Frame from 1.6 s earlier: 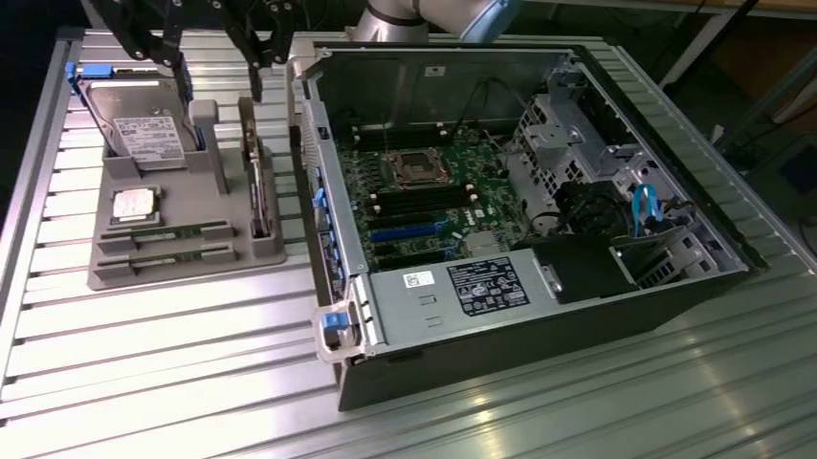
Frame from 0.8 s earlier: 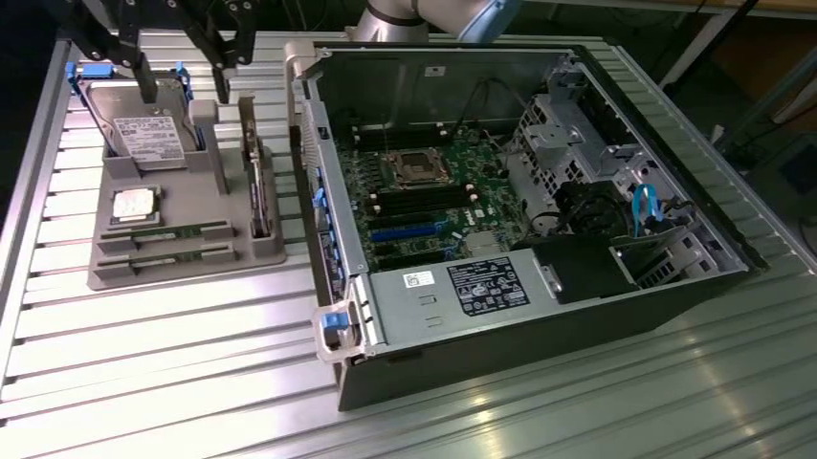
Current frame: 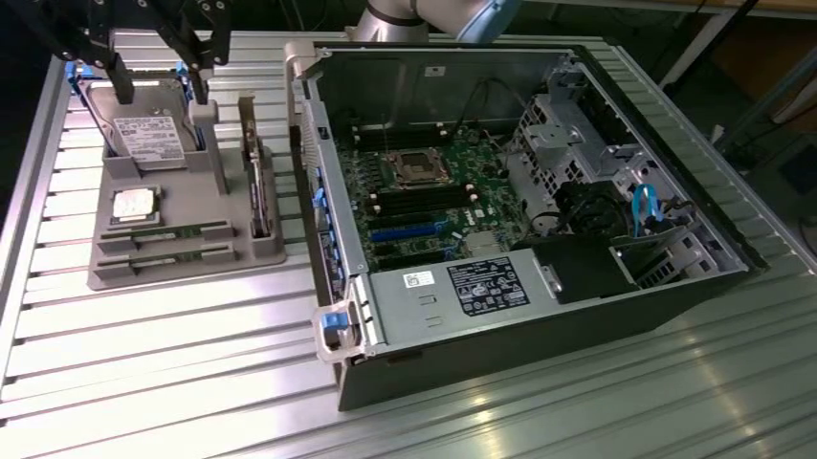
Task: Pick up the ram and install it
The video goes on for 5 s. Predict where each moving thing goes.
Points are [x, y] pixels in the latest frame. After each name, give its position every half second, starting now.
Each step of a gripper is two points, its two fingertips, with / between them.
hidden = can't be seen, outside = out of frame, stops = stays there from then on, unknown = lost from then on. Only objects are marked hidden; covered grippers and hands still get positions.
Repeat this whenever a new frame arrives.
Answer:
black robot gripper: [128, 103]/[202, 102] [117, 104]/[192, 103] [106, 104]/[181, 104] [102, 106]/[177, 106] [102, 106]/[177, 106] [102, 106]/[177, 106] [105, 111]/[179, 111] [108, 119]/[181, 119] [112, 125]/[184, 125] [115, 132]/[186, 131] [119, 139]/[188, 137]

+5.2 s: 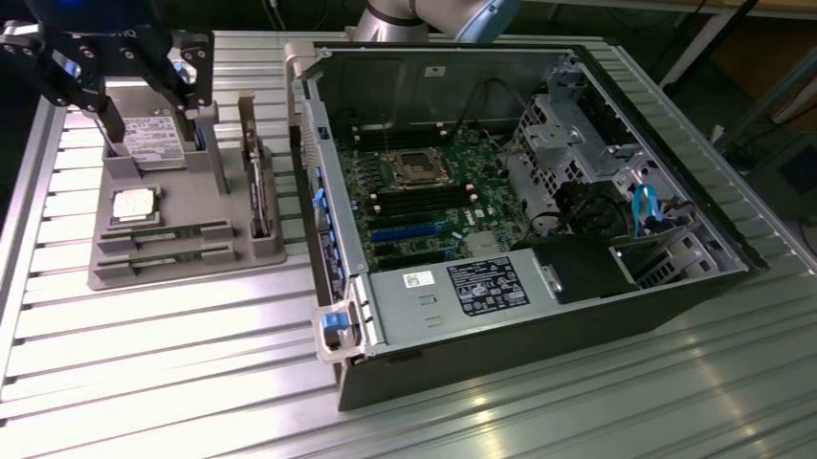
black robot gripper: [120, 142]/[189, 139] [123, 148]/[191, 145] [126, 154]/[192, 152] [127, 156]/[193, 154] [127, 158]/[194, 155] [128, 159]/[194, 155] [129, 162]/[195, 155] [130, 164]/[196, 155] [131, 167]/[196, 154] stops

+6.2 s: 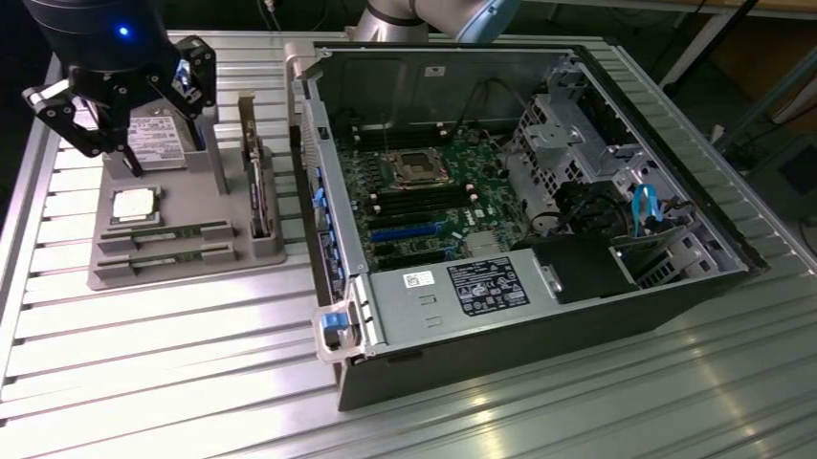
black robot gripper: [139, 175]/[200, 149] [142, 175]/[200, 148] [146, 177]/[199, 146] [149, 179]/[196, 146] [153, 182]/[190, 144] [158, 184]/[185, 143] [162, 185]/[182, 143] [163, 186]/[180, 143] [164, 186]/[178, 143] [163, 186]/[176, 143] [158, 187]/[171, 144]

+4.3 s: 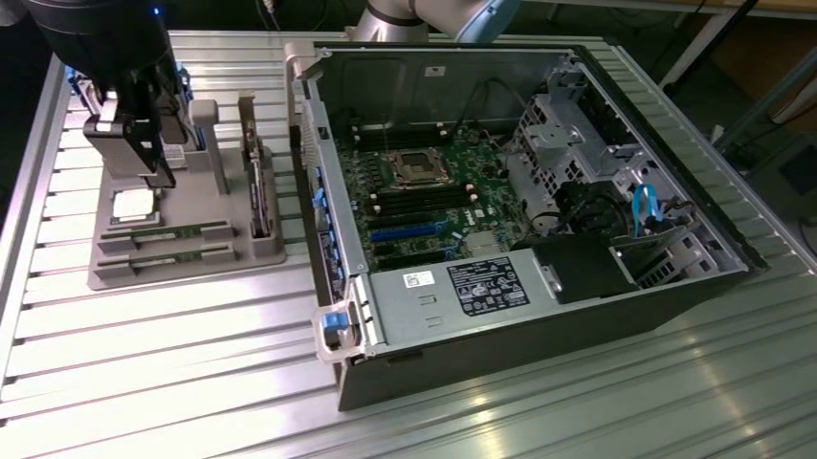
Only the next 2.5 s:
black robot gripper: [165, 186]/[177, 143] [160, 187]/[173, 144] [158, 189]/[170, 146] [160, 194]/[172, 150] [162, 201]/[175, 158] [163, 205]/[176, 163]

